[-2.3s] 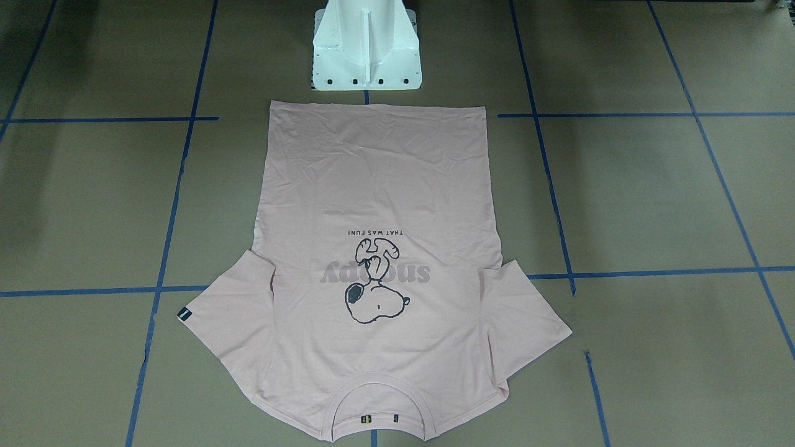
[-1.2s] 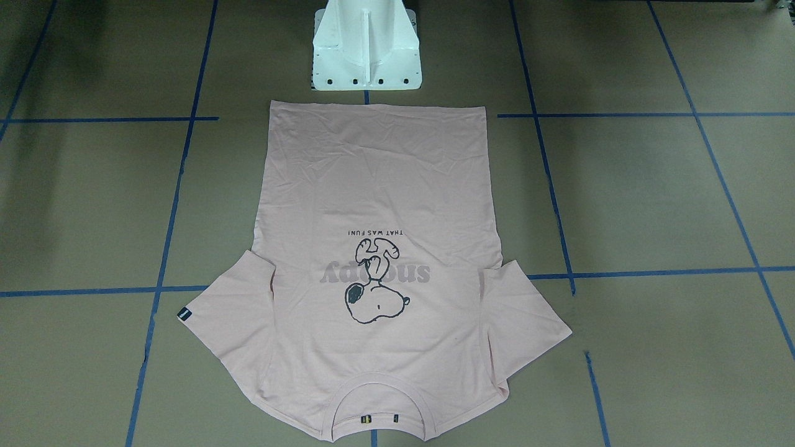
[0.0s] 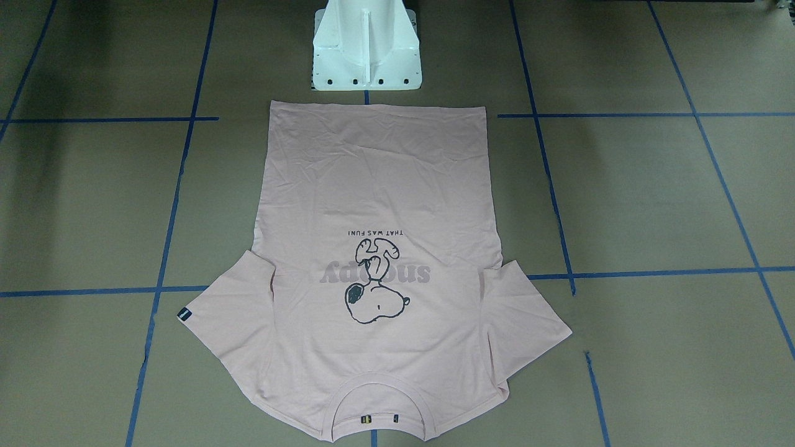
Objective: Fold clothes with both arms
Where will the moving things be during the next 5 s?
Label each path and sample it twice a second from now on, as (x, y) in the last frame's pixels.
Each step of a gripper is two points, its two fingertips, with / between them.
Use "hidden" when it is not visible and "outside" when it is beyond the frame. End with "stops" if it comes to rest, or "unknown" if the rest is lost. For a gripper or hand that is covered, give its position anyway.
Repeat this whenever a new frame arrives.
robot's right gripper: outside outside (121, 330)/(65, 341) (193, 325)/(142, 330) (204, 320)/(162, 321) (202, 314)/(164, 314) (207, 310)/(171, 311) (204, 313)/(172, 313) (197, 316)/(179, 316) (193, 316)/(193, 316) (193, 310)/(193, 310)

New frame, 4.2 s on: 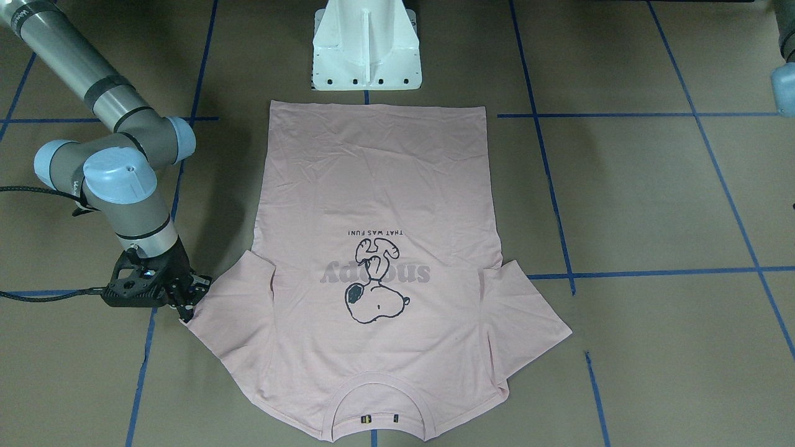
robot's right gripper: (190, 317)/(189, 317) (197, 313)/(197, 313) (193, 312)/(186, 312) (197, 316)/(174, 315) (197, 317)/(174, 316) (195, 318)/(175, 317) (192, 319)/(191, 319) (205, 312)/(204, 312) (267, 313)/(266, 313) (292, 314)/(291, 314) (307, 313)/(291, 311)

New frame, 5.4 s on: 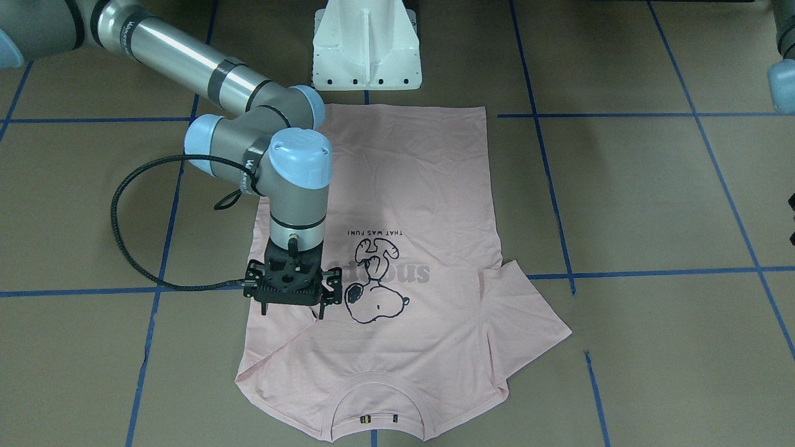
robot's left gripper: outside (758, 282)/(701, 264) (649, 325)/(617, 320) (588, 345)/(561, 343) (576, 342)/(554, 340) (576, 340)/(554, 338) (573, 338)/(555, 337) (571, 338)/(557, 337) (563, 337)/(562, 337) (550, 328)/(549, 328) (508, 308)/(508, 308)
robot's right gripper: (321, 316)/(270, 312) (247, 336)/(187, 343) (119, 333)/(54, 350) (102, 329)/(37, 346) stops

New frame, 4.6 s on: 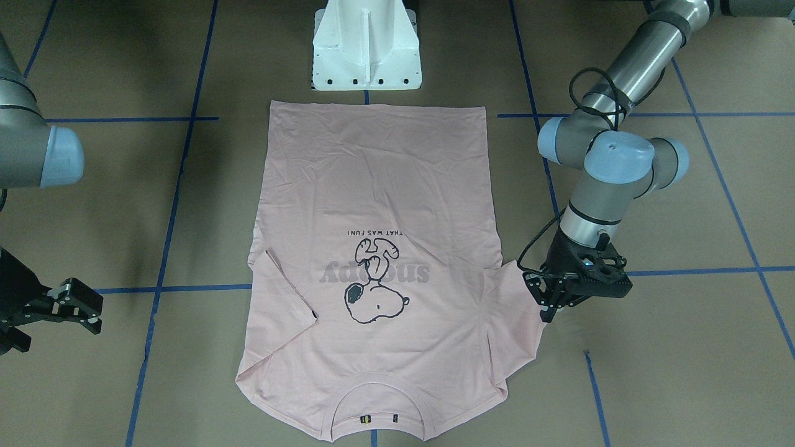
robot's left gripper: (544, 323)/(544, 323) (491, 304)/(491, 304) (448, 314)/(447, 314) (447, 307)/(428, 307) (472, 244)/(423, 234) (468, 175)/(424, 161) (463, 119)/(428, 113) (479, 106)/(453, 107) (482, 106)/(461, 107) stops
robot's right gripper: (98, 330)/(32, 347) (99, 331)/(33, 348) (100, 331)/(35, 347) (105, 328)/(39, 344) (178, 259)/(121, 270) (246, 147)/(201, 153) (274, 103)/(241, 101) (283, 86)/(253, 85) stops

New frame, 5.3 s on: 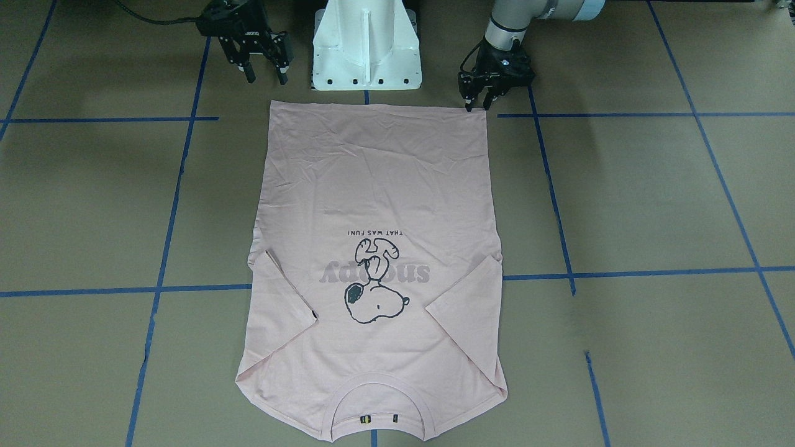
pink Snoopy T-shirt: (375, 276) (375, 276) (375, 276) (375, 276) (375, 276) (375, 276) (375, 276) (375, 276) (375, 276) (373, 265) (365, 229)
robot's left gripper: (482, 111)/(466, 112) (484, 112)/(466, 113) (483, 112)/(466, 113) (477, 113)/(472, 113) (473, 113)/(472, 113) (471, 112)/(471, 112) (471, 112)/(471, 112) (471, 112)/(471, 112) (471, 112)/(471, 112) (470, 110)/(470, 110) (468, 68)/(467, 67)
robot's right gripper: (284, 85)/(254, 84) (284, 85)/(254, 84) (284, 85)/(254, 84) (284, 85)/(255, 84) (295, 93)/(276, 91) (290, 105)/(276, 102) (284, 111)/(269, 107) (283, 113)/(267, 109) (281, 113)/(272, 110) (277, 108)/(277, 108) (257, 58)/(257, 58)

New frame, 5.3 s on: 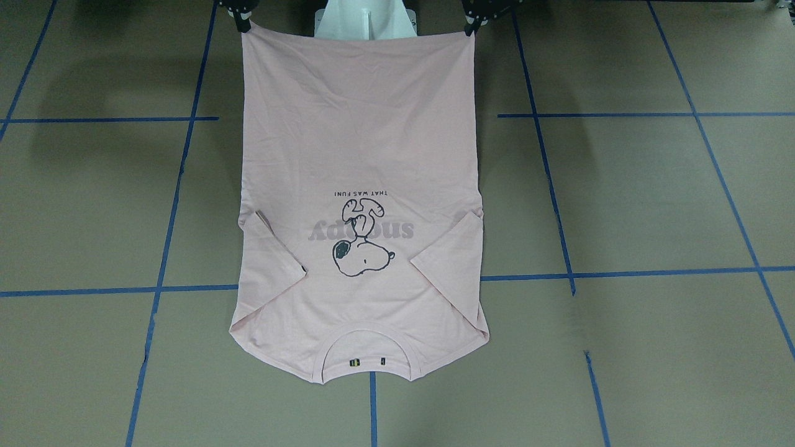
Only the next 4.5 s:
pink Snoopy T-shirt: (360, 206) (360, 230) (360, 252) (361, 259) (361, 267) stops
robot's left gripper: (467, 20)/(467, 20) (471, 53)/(471, 53) (490, 146)/(490, 146) (496, 216)/(495, 216) (501, 267)/(501, 267) (520, 318)/(495, 317) (539, 307)/(489, 303) (530, 249)/(484, 239) (495, 202)/(462, 197) (484, 194)/(457, 191)
robot's right gripper: (243, 25)/(243, 25) (248, 47)/(248, 47) (239, 151)/(238, 151) (223, 238)/(222, 238) (224, 278)/(223, 277) (236, 334)/(224, 331) (245, 335)/(201, 331) (229, 317)/(176, 320) stops

